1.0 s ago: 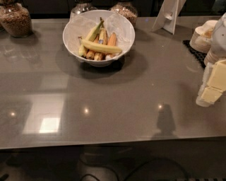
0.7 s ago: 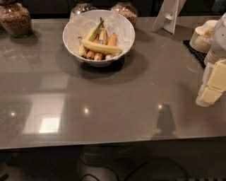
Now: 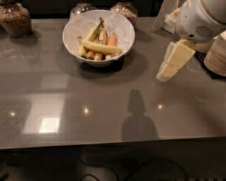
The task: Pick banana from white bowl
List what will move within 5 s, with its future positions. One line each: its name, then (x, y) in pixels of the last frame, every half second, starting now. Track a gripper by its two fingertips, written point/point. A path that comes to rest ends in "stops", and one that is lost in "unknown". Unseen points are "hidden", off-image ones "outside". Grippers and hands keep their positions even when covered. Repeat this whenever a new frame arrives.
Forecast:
robot gripper with cream fingers: (164, 78)/(160, 77) (137, 62)/(133, 60) (123, 55)/(120, 53) (116, 51)/(114, 49) (110, 47)/(107, 44) (105, 46)/(103, 42) (103, 52)/(103, 44) (101, 55)/(104, 44) (101, 53)/(103, 42) (101, 55)/(103, 45) (100, 56)/(102, 47)

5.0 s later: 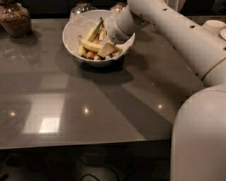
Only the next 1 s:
yellow banana: (100, 48) (101, 46) (103, 41)
robot gripper with cream fingers: (100, 56)/(102, 47) (101, 54)/(102, 46) (102, 48)/(103, 40)

